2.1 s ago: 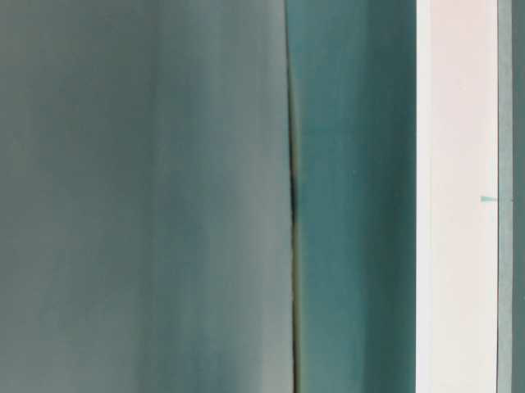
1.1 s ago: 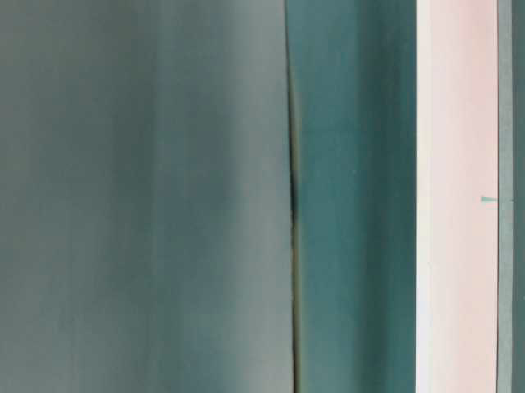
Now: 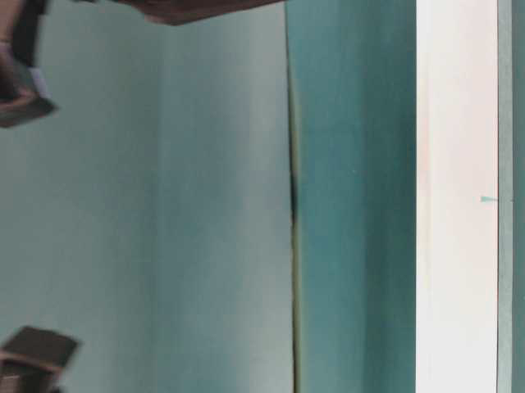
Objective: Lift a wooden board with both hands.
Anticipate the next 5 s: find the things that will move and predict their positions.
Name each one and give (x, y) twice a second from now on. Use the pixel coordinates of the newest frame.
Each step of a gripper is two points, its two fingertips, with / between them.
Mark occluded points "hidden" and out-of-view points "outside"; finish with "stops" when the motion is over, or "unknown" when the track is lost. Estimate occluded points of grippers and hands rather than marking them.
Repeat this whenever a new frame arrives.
pale wooden board: (457, 198) (457, 198) (457, 198) (457, 198) (459, 199) (453, 199) (407, 205) (346, 210) (276, 206) (182, 205) (76, 200)
right gripper: outside outside outside outside outside outside (379, 0)/(373, 5) (345, 0)/(338, 5) (281, 0)/(274, 3) outside outside

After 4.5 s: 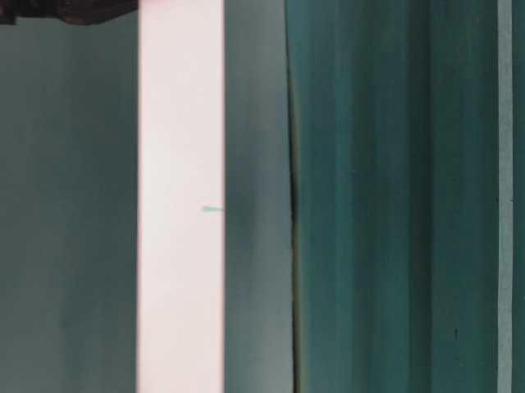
pale wooden board: (180, 205) (75, 200) (23, 198) hidden hidden hidden (7, 196) (151, 195) (283, 192) (342, 193) (399, 195)

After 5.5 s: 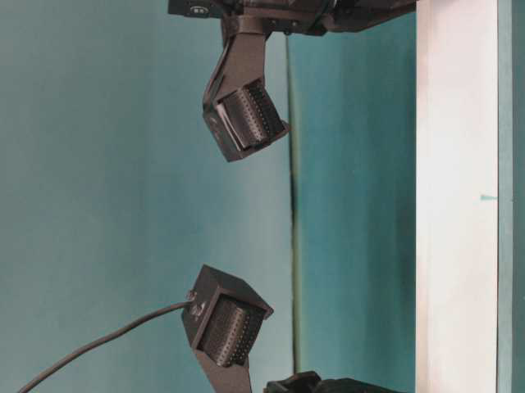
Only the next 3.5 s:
right gripper: (458, 0)/(451, 2) (462, 0)/(448, 5) (465, 0)/(445, 9) (444, 1)/(413, 16) (355, 4)/(321, 25) (154, 2)/(142, 17) (34, 0)/(23, 6) outside

